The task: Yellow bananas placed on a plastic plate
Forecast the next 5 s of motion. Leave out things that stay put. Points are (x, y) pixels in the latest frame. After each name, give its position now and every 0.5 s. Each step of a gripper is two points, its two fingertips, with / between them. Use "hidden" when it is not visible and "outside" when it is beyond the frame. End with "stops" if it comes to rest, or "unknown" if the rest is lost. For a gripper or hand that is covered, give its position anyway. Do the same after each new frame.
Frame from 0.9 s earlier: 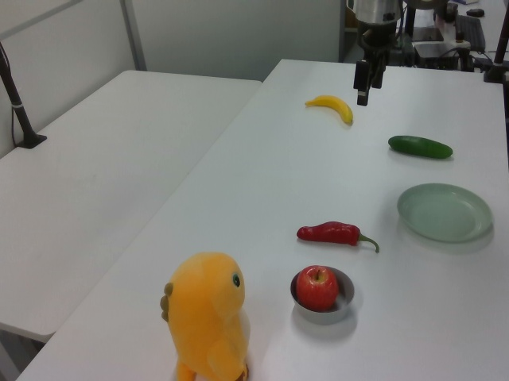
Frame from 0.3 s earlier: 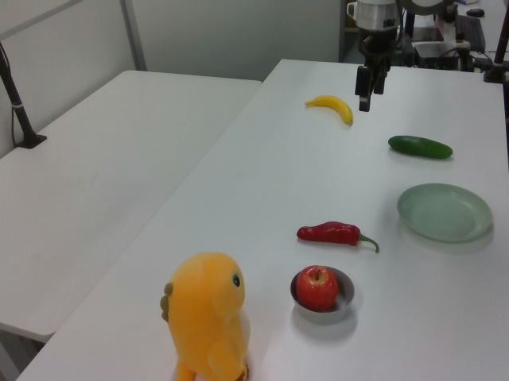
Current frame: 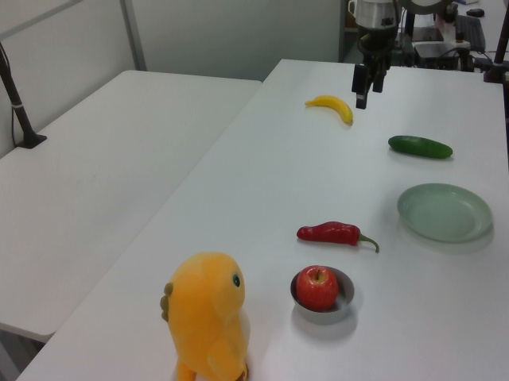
yellow banana: (335, 105) (335, 105) (335, 105) (335, 105) (335, 105) (335, 105) (335, 105) (335, 105) (335, 104) (333, 94) (322, 93)
gripper: (376, 92)/(361, 107) (360, 79)/(339, 90) (362, 94)/(338, 103) (359, 105)/(333, 111) (362, 103)/(335, 105) (368, 105)/(342, 106) (364, 106)/(338, 107) (361, 109)/(335, 111) (350, 112)/(341, 113) (348, 103)/(339, 104) (341, 99)/(332, 100)

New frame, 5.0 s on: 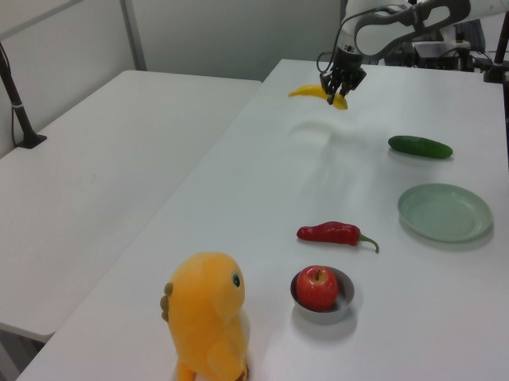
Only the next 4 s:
yellow banana: (321, 94) (331, 122) (382, 145) (431, 161) (441, 174) (435, 192) (433, 199) stops
gripper: (340, 101)/(331, 102) (351, 124)/(342, 128) (400, 142)/(395, 149) (448, 154)/(448, 161) (456, 162)/(458, 169) (451, 156)/(460, 173) (430, 127)/(436, 146) (390, 87)/(381, 103) (380, 79)/(365, 93)

